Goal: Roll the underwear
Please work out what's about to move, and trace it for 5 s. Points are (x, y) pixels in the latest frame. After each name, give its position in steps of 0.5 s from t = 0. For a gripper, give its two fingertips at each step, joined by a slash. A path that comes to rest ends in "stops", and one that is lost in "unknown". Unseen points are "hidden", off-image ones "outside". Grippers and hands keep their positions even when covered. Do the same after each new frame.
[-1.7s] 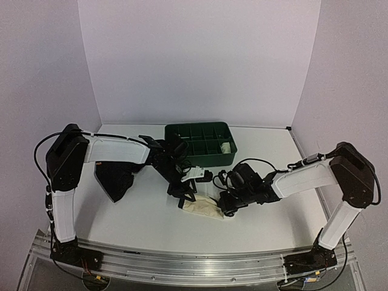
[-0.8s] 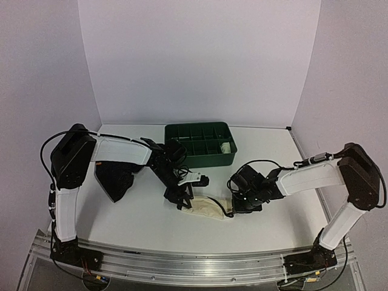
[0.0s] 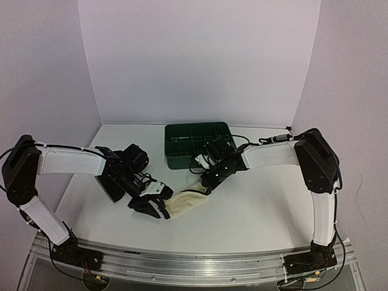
cream underwear with dark trim: (186, 200) (185, 200) (185, 202) (187, 207) (188, 209) (188, 208) (188, 207) (189, 207) (188, 208) (184, 210) (179, 210)
robot's left gripper: (165, 206)/(160, 216) (162, 195)/(160, 203) (166, 203)/(160, 212) (167, 222)/(159, 230) (161, 220)/(154, 230) (162, 219)/(154, 229) (176, 215)/(166, 231) (185, 213)/(178, 226) (181, 222)/(181, 223) (174, 224)/(174, 225) (172, 219)/(172, 220)
robot's right gripper: (203, 184)/(204, 184) (181, 190)/(188, 180) (177, 213)/(184, 202) (192, 234)/(198, 221) (187, 237)/(189, 224) (183, 230)/(183, 230) (185, 225)/(185, 225) (184, 228)/(184, 228) (184, 227)/(186, 227) (187, 224)/(197, 212) (179, 232)/(187, 213)

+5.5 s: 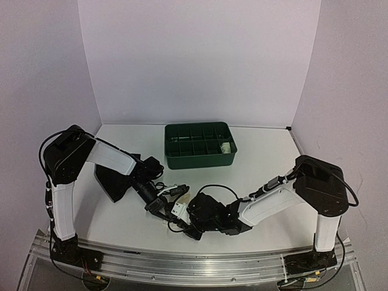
robot's left gripper: (172, 220)/(172, 220) (166, 211)/(162, 218) (172, 212)/(163, 228) (174, 213)/(170, 219) (177, 214)/(177, 215) (174, 217)/(173, 218) (172, 217)/(171, 218) (170, 203)/(164, 213) (168, 214)/(158, 230) (174, 217)/(168, 227) (172, 213)/(171, 215)
robot's right gripper: (179, 224)/(180, 221) (179, 223)/(179, 223) (179, 222)/(179, 222) (179, 222)/(180, 222) (182, 216)/(190, 213) (182, 230)/(186, 214) (179, 223)/(180, 218) (181, 226)/(181, 226) (180, 226)/(180, 226) (179, 225)/(179, 225) (184, 216)/(193, 212)

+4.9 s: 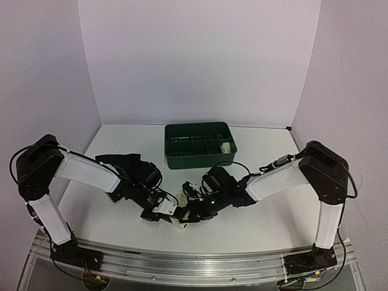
cream underwear with dark trim: (181, 212) (176, 204) (174, 208) (176, 210) (177, 211) (178, 213) (178, 213) (178, 214) (179, 214) (184, 214) (190, 215)
robot's left gripper: (172, 218)/(171, 219) (172, 208)/(172, 209) (172, 210)/(172, 212) (164, 197)/(160, 208) (167, 208)/(158, 224) (170, 209)/(165, 218) (169, 212)/(168, 214) (172, 213)/(171, 214) (171, 214)/(171, 215) (169, 195)/(163, 209) (187, 206)/(178, 221)
robot's right gripper: (180, 220)/(189, 218) (183, 219)/(189, 203) (178, 213)/(179, 209) (179, 220)/(179, 219) (175, 220)/(175, 220) (175, 219)/(176, 219) (178, 214)/(188, 211) (180, 220)/(184, 204) (181, 216)/(182, 213) (188, 219)/(189, 218) (190, 217)/(191, 217)

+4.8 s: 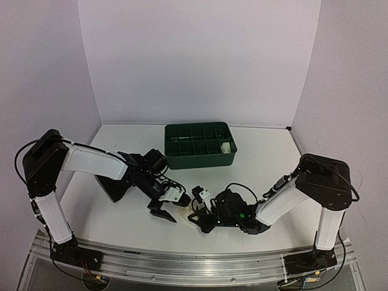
cream underwear with dark trim: (189, 215) (191, 216) (190, 216) (186, 219) hidden hidden hidden (196, 199) hidden hidden hidden
robot's left gripper: (185, 204)/(175, 221) (188, 206)/(182, 216) (185, 210)/(184, 213) (179, 216)/(178, 218) (178, 217)/(178, 219) (177, 219)/(177, 220) (176, 217)/(175, 221) (163, 180)/(163, 189) (149, 164)/(154, 178) (144, 174)/(152, 186) (144, 174)/(152, 186)
robot's right gripper: (189, 218)/(190, 217) (189, 217)/(190, 217) (191, 218)/(199, 213) (197, 223)/(204, 208) (177, 229)/(181, 211) (182, 226)/(185, 212) (180, 223)/(181, 220) (194, 210)/(196, 208) (208, 138)/(211, 137) (211, 145)/(213, 144) (212, 152)/(215, 152)

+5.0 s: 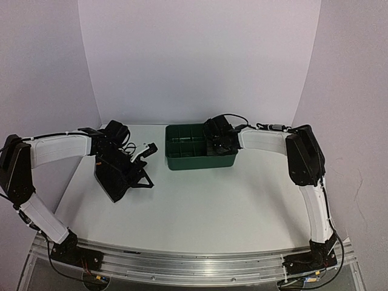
robot's left gripper: (144, 174)/(152, 186) (144, 174)/(152, 186) (144, 173)/(152, 186) (144, 173)/(152, 186) (145, 173)/(152, 186) (139, 174)/(146, 188) (153, 167)/(159, 179) (165, 158)/(172, 169) (162, 157)/(169, 169) (122, 175)/(124, 193) (115, 189)/(118, 202)
robot's right gripper: (212, 152)/(215, 152) (212, 160)/(214, 160) (211, 160)/(217, 161) (211, 158)/(220, 157) (212, 148)/(217, 147) (214, 151)/(215, 151) (215, 157)/(218, 157) (222, 142)/(226, 142) (224, 142)/(229, 142) (204, 147)/(216, 144) (198, 157)/(211, 153)

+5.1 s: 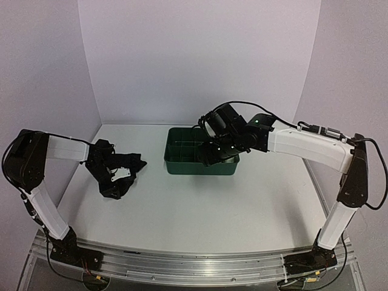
black striped underwear: (118, 173) (160, 176) (179, 189) (146, 217) (142, 216) (142, 216) (148, 201) (157, 177) (165, 159) (169, 156) (161, 181)
robot's left gripper: (117, 189)/(118, 198) (142, 169)/(142, 170) (151, 132)/(151, 134) (135, 182)/(135, 182) (134, 182)/(134, 183) (133, 181)/(133, 181) (134, 179)/(134, 180) (132, 153)/(132, 154) (131, 128)/(131, 130) (133, 124)/(134, 126) (126, 153)/(126, 155)
robot's right gripper: (198, 159)/(212, 154) (190, 160)/(202, 154) (208, 145)/(220, 134) (195, 185)/(204, 175) (157, 201)/(163, 188) (155, 195)/(162, 185) (158, 189)/(159, 188) (179, 165)/(179, 165) (206, 135)/(206, 135) (206, 128)/(206, 128) (203, 170)/(203, 170)

